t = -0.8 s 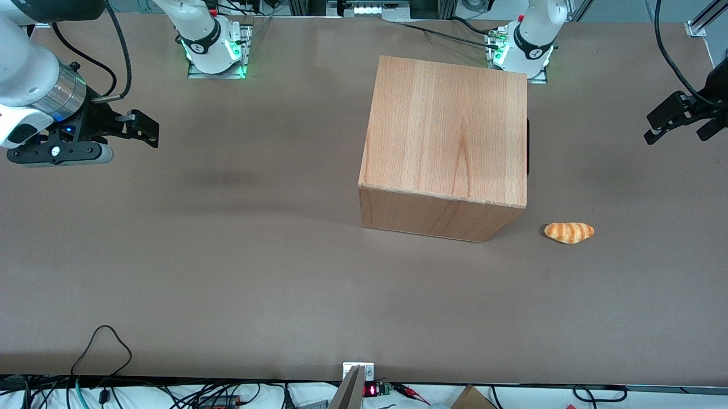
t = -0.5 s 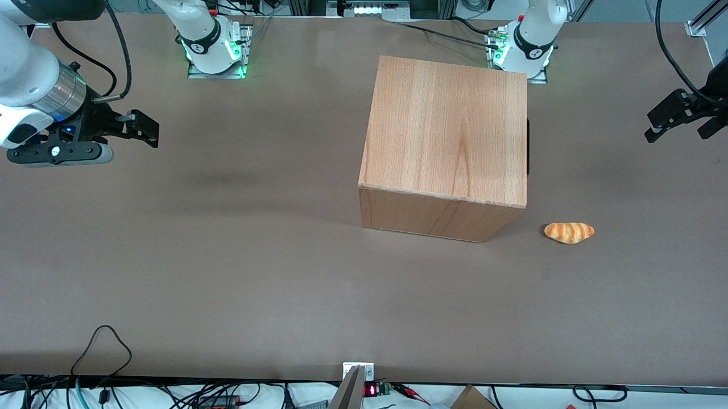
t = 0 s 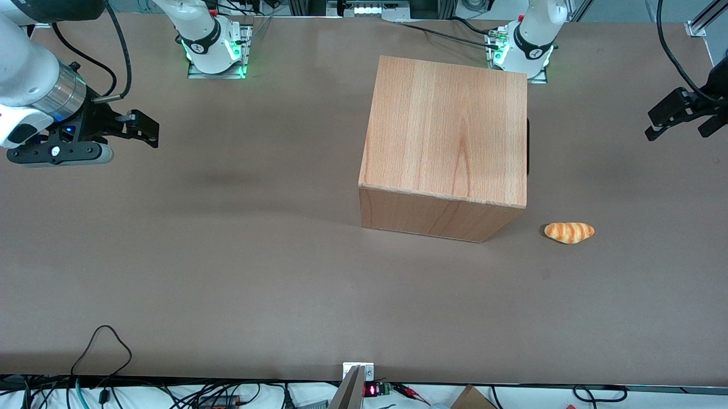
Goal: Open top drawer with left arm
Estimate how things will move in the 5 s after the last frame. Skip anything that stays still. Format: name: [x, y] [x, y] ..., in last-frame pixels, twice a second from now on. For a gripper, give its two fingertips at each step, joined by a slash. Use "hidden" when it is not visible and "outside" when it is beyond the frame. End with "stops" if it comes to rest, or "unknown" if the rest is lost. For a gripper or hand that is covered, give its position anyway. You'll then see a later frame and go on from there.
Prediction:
wooden top drawer: [457, 151] [457, 151] [457, 151] [457, 151] [457, 151] [457, 151] [457, 151] [457, 151] [469, 152] [490, 153] [511, 156]
right gripper: [648, 137]/[702, 134] [626, 143]/[675, 141] [594, 148]/[637, 149] [561, 153]/[599, 158] [540, 159]/[574, 165] [532, 162]/[565, 169] [528, 160]/[543, 164] [525, 158]/[529, 159] [536, 160]/[540, 160] [557, 163]/[560, 163] [579, 164]/[582, 164]

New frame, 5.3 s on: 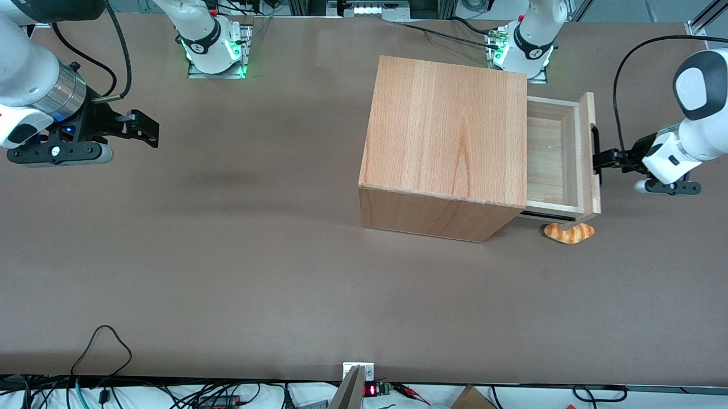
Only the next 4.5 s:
wooden top drawer: [523, 157] [543, 158] [555, 159] stops
right gripper: [591, 164]/[595, 164] [613, 164]/[616, 164] [636, 163]/[646, 163] [664, 160]/[692, 160] [680, 159]/[724, 159] [658, 158]/[710, 160] [651, 150]/[704, 152] [646, 142]/[700, 143] stops

